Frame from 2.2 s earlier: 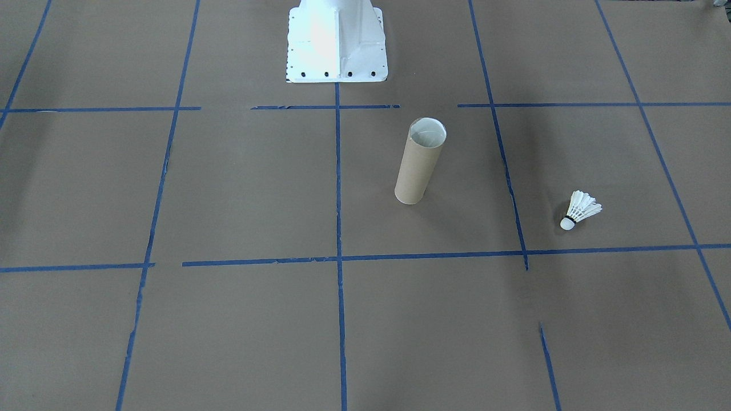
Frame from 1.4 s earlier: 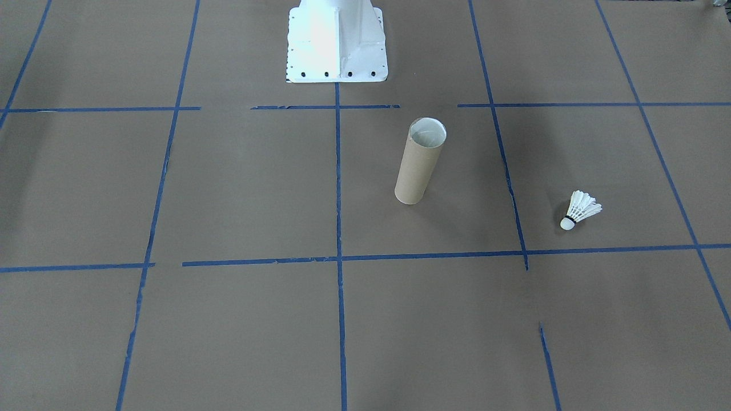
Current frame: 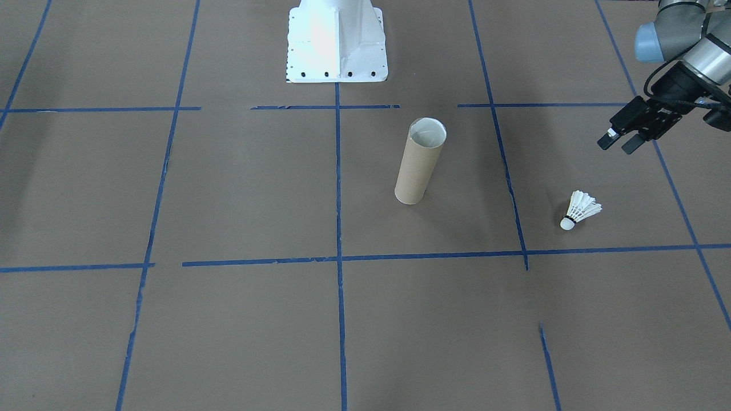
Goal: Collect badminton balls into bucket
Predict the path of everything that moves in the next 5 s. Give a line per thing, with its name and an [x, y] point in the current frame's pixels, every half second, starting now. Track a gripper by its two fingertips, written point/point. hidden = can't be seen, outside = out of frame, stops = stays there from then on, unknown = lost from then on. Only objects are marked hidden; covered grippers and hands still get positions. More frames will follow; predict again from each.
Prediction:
white feather shuttlecock: [580, 210] [580, 210] [580, 210] [580, 210] [580, 210] [580, 210] [580, 210] [584, 192] [589, 171] [593, 151] [588, 128]
black two-finger gripper: [601, 146]/[627, 151] [580, 164]/[602, 167] [577, 178]/[595, 181] [576, 191]/[589, 194] [574, 203]/[583, 206] [574, 205]/[580, 207] [573, 208]/[577, 209] [578, 189]/[582, 191] [584, 168]/[587, 170] [590, 146]/[593, 150] [585, 120]/[588, 123]

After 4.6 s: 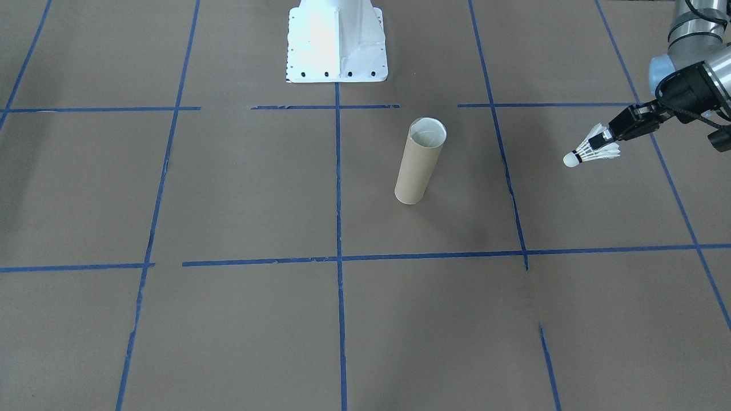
white feather shuttlecock: [594, 147] [587, 124] [580, 101] [573, 78] [570, 98] [568, 120] [559, 112] [548, 91] [531, 74] [493, 75] [455, 76]
black two-finger gripper: [591, 143]/[594, 146] [583, 115]/[587, 119] [576, 88]/[580, 92] [569, 61]/[573, 64] [563, 80]/[567, 84] [557, 102]/[561, 106] [545, 96]/[550, 98] [531, 78]/[536, 80] [512, 66]/[517, 66] [472, 73]/[477, 73] [433, 80]/[437, 79]

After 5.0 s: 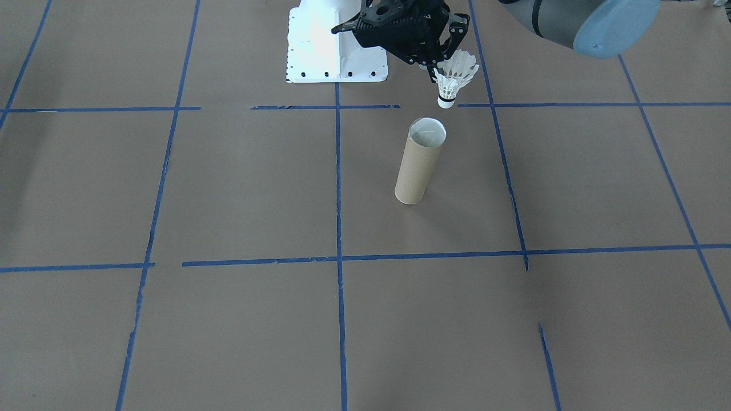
white feather shuttlecock: [455, 76] [449, 92] [445, 99] [440, 106] [434, 118] [428, 132] stops
black two-finger gripper: [433, 80]/[437, 79] [428, 96]/[432, 95] [424, 103]/[429, 102] [420, 109]/[426, 107] [409, 111]/[429, 110] [392, 109]/[443, 110] [408, 118]/[470, 124] [512, 163]/[581, 176] [564, 185]/[636, 202] outside outside

